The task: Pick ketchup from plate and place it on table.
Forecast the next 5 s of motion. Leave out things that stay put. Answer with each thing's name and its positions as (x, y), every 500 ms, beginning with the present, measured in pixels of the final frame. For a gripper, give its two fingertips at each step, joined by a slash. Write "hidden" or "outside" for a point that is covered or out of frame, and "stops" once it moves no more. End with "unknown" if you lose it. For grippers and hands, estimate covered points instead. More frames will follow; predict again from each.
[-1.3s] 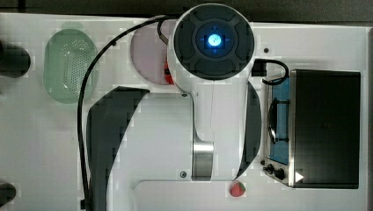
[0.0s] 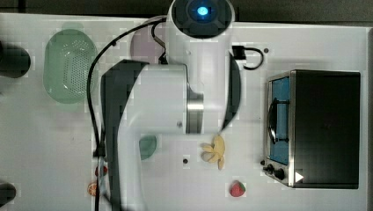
red ketchup bottle: hidden hidden hidden hidden (174, 57) (174, 51) (174, 42) hidden hidden hidden (197, 112)
gripper: (202, 95)/(174, 74) (196, 79)/(169, 68) (196, 67)/(170, 63) (190, 69)/(165, 66) (189, 69)/(166, 67) (187, 65)/(170, 63) (186, 59)/(168, 57) (190, 52)/(169, 48) (207, 75)/(183, 68) (214, 122)/(195, 114) (211, 128)/(190, 119)

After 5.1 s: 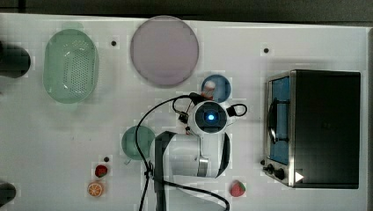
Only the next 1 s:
red ketchup bottle: (197, 112) (181, 105) (173, 100)
gripper: (211, 130)/(189, 120) (214, 124)/(190, 112) (218, 105)/(190, 86)

